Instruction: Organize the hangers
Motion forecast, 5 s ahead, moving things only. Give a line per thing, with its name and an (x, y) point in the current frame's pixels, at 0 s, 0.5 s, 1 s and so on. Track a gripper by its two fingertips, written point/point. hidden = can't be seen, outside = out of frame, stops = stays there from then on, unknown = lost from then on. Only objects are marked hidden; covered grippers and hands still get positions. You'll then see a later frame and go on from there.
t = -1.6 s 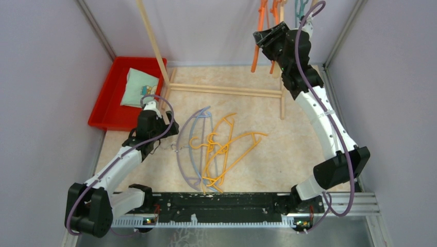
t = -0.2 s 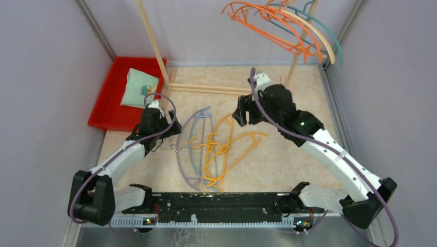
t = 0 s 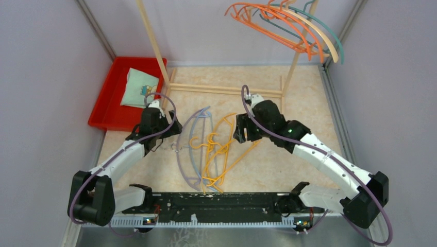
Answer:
yellow plastic hanger: (217, 149) (217, 149) (217, 149) (217, 147) (212, 115) (207, 82) (205, 58) (207, 37) (208, 15) (224, 20) (237, 27)
orange plastic hanger: (269, 25) (269, 27) (269, 30) (269, 31) (268, 33) (267, 34) (265, 34) (263, 35) (262, 36) stops
orange plastic hanger: (283, 27) (282, 29) (281, 31) (281, 33) (279, 34) (278, 35) (276, 36) (274, 36) (272, 36) stops
cream wooden hanger: (305, 31) (303, 32) (300, 34) (294, 36) (292, 38) (289, 39) (286, 39) (281, 39) (277, 39) stops
teal hanger: (311, 31) (312, 32) (313, 33) (313, 35) (310, 36) (307, 36) (305, 37) (303, 37) (300, 37) stops
robot's left gripper: (164, 130)/(181, 126) (194, 142)/(203, 144) (201, 171)/(209, 173) (205, 169)/(211, 170) (207, 168)/(207, 168) (190, 140)/(190, 140) (174, 73)/(174, 73) (178, 36)/(178, 36) (182, 34)/(182, 34) (196, 36)/(196, 36) (214, 42)/(214, 42)
robot's right gripper: (234, 135)/(247, 131) (237, 137)/(250, 136) (240, 134)/(253, 135) (245, 137)/(257, 139) (245, 137)/(258, 138) (244, 136)/(256, 137) (240, 132)/(253, 132) (246, 128)/(258, 130) (248, 127)/(260, 128) stops

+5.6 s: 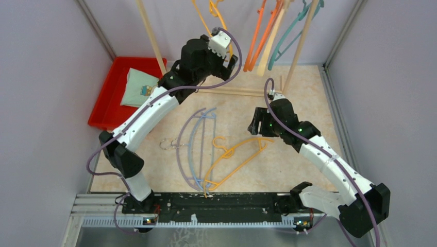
yellow plastic hanger: (216, 24) (222, 27) (210, 21) (209, 29) (225, 30) (224, 29) (220, 33) (207, 30) (208, 30) (215, 32) (222, 31)
yellow plastic hanger: (232, 159) (232, 159) (232, 159) (232, 159) (233, 159) (238, 162) (229, 138) (188, 97) (158, 57) (161, 18) (180, 13)
orange plastic hanger: (255, 35) (265, 37) (266, 36) (267, 33) (270, 31) (271, 28) (267, 26) (269, 27) (271, 28) stops
orange plastic hanger: (266, 35) (275, 37) (281, 35) (282, 34) (283, 32) (283, 30) (280, 28) (281, 28) (281, 29) stops
cream wooden hanger: (272, 38) (282, 40) (290, 39) (295, 38) (299, 36) (304, 33) (303, 33) (304, 32) (303, 33) (300, 35) (296, 36)
teal hanger: (292, 35) (296, 36) (303, 37) (311, 35) (312, 33) (311, 32) (311, 32) (310, 32) (311, 32) stops
robot's left gripper: (215, 52)/(234, 65) (190, 55)/(211, 66) (201, 121)/(215, 129) (206, 167)/(215, 172) (208, 174)/(218, 179) (216, 175)/(216, 175) (211, 143)/(211, 143) (172, 122)/(172, 122) (139, 83)/(139, 83) (148, 43)/(148, 43) (162, 35)/(162, 35)

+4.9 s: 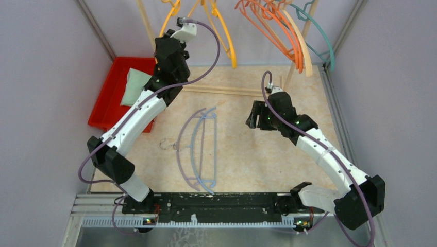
yellow plastic hanger: (222, 31) (223, 31) (218, 27) (238, 28) (249, 30) (257, 29) (264, 29) (261, 30) stops
yellow plastic hanger: (178, 14) (190, 11) (202, 12) (222, 21) (231, 25) (215, 30) (219, 33) (225, 30) (224, 30) (223, 31) (222, 33)
orange plastic hanger: (271, 30) (270, 32) (270, 34) (266, 35) (257, 33) (269, 32) (270, 28) (270, 27) (270, 29) (270, 31) (270, 33)
orange plastic hanger: (281, 32) (281, 34) (280, 35) (275, 36) (269, 34) (280, 33) (281, 29) (281, 28) (282, 30) (284, 32) (285, 34)
cream wooden hanger: (296, 36) (293, 38) (291, 39) (289, 40) (287, 41) (294, 38) (306, 33) (305, 33) (304, 34) (302, 36) (300, 38)
teal hanger: (313, 33) (312, 35) (312, 36) (307, 36) (299, 37) (303, 37) (308, 31) (310, 32) (311, 33) stops
robot's left gripper: (158, 39)/(158, 39) (169, 32)/(169, 32) (179, 35)/(179, 35) (208, 39)/(208, 39) (219, 40)/(221, 41) (205, 42)/(225, 55) (175, 46)/(201, 55) (186, 107)/(203, 109) (186, 159)/(196, 154) (189, 165)/(198, 160) (196, 162)/(202, 159)
robot's right gripper: (247, 122)/(260, 123) (250, 120)/(263, 121) (252, 119)/(265, 121) (252, 119)/(265, 121) (253, 120)/(266, 122) (252, 120)/(266, 122) (252, 120)/(268, 122) (253, 125)/(268, 127) (253, 130)/(267, 131) (253, 132)/(267, 133) (253, 135)/(267, 136)

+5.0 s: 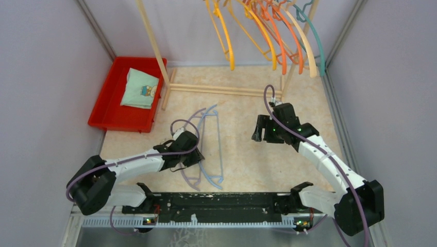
yellow plastic hanger: (258, 31) (251, 34) (245, 33) (239, 29) stops
yellow plastic hanger: (222, 33) (221, 33) (214, 31) (207, 26) (209, 24) (208, 25) (208, 27) (211, 30) (214, 32) stops
light blue hanger: (209, 147) (215, 143) (208, 142) (206, 136) (206, 136) (206, 137) (207, 139) (209, 139) (204, 134) (198, 130) (187, 127)
orange plastic hanger: (270, 33) (266, 35) (266, 36) (261, 36) (256, 34) (254, 34) (253, 33) (251, 32) (249, 31) stops
orange plastic hanger: (285, 34) (282, 36) (279, 37) (277, 37) (272, 36) (270, 35) (266, 34) (262, 32) stops
cream wooden hanger: (300, 38) (298, 39) (295, 40) (289, 41) (279, 40) (273, 39) (272, 37) (270, 35) (264, 32) stops
teal hanger: (311, 36) (310, 37) (309, 37) (306, 38) (299, 38) (294, 37) (291, 35) (288, 33) stops
robot's left gripper: (198, 162)/(203, 159) (206, 158)/(206, 158) (193, 154)/(193, 154) (193, 144)/(193, 144) (196, 145)/(196, 145) (193, 145)/(193, 145) (193, 145)/(193, 145) (196, 144)/(196, 144) (194, 149)/(204, 149) (205, 149)/(207, 149) (196, 147)/(197, 147)
robot's right gripper: (253, 137)/(267, 138) (251, 142)/(262, 143) (226, 126)/(235, 126) (200, 124)/(208, 126) (190, 126)/(198, 128) (189, 129)/(197, 131) (192, 134)/(201, 136) (192, 134)/(194, 135) (192, 132)/(194, 132) (190, 127)/(191, 128) (203, 126)/(213, 128)

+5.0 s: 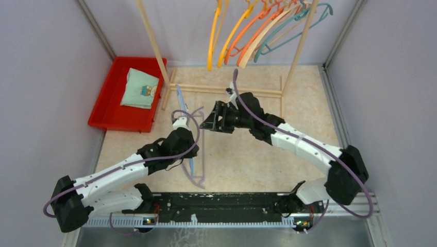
yellow plastic hanger: (236, 29) (237, 31) (237, 31) (236, 30) (237, 30) (238, 30) (239, 31) (243, 32) (245, 33) stops
light blue hanger: (186, 127) (175, 81) (187, 41) (193, 33) (190, 31) (190, 31) (192, 32) (194, 35) (189, 39) (193, 37) (195, 35)
orange plastic hanger: (248, 30) (249, 31) (251, 32) (251, 33) (253, 33) (254, 34) (256, 34) (258, 35) (261, 35) stops
orange plastic hanger: (260, 30) (261, 31) (263, 33) (265, 34) (267, 35) (269, 35) (271, 36) (273, 36) (274, 37) stops
cream wooden hanger: (268, 33) (269, 35) (270, 36) (273, 37) (275, 38) (277, 39) (280, 40) (282, 40) (283, 40) (285, 40) (287, 40)
teal hanger: (287, 31) (287, 32) (288, 33) (289, 33) (290, 34) (291, 35) (293, 36) (295, 36) (296, 37) stops
robot's left gripper: (196, 147)/(198, 147) (185, 106)/(186, 106) (195, 60)/(197, 61) (202, 47)/(203, 47) (200, 41)/(201, 41) (199, 32)/(200, 32) (203, 38)/(204, 38) (206, 43)/(206, 43) (204, 51)/(204, 50) (206, 42)/(206, 42) (210, 37)/(210, 37)
robot's right gripper: (201, 126)/(211, 128) (238, 143)/(251, 142) (245, 142)/(258, 141) (247, 138)/(261, 137) (247, 136)/(261, 135) (248, 132)/(262, 131) stops

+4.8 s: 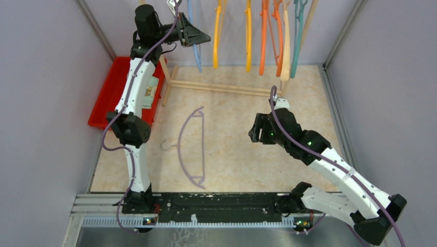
yellow plastic hanger: (218, 31) (216, 31) (220, 31) (222, 31) (223, 31) (218, 31) (217, 31) (209, 25) (209, 26) (213, 29) (213, 31)
light blue hanger: (195, 35) (197, 34) (202, 34) (205, 34) (199, 33) (200, 33) (192, 23) (185, 27) (187, 31) (193, 33) (194, 34)
cream wooden hanger: (286, 40) (288, 40) (291, 40) (293, 39) (295, 38) (297, 38) (298, 38) (299, 38) (294, 38) (288, 39) (283, 40)
teal hanger: (298, 37) (300, 37) (301, 37) (303, 37) (305, 37) (307, 37) (309, 37) (310, 36) (307, 36) (303, 37) (299, 37)
robot's left gripper: (209, 37)/(209, 37) (213, 36)/(213, 36) (222, 38)/(222, 37) (223, 37)/(222, 35) (214, 34)/(211, 27) (196, 38)/(201, 33) (172, 55)/(186, 51) (162, 79)/(178, 78) (171, 127)/(181, 123) (174, 157)/(184, 151) (174, 166)/(184, 159)
robot's right gripper: (250, 132)/(263, 133) (250, 132)/(263, 133) (251, 131)/(264, 132) (253, 131)/(266, 132) (253, 134)/(266, 135) (252, 134)/(265, 135) (252, 136)/(265, 137) (249, 139)/(263, 139) (242, 140)/(254, 139) (220, 147)/(229, 145) (210, 142)/(220, 140)

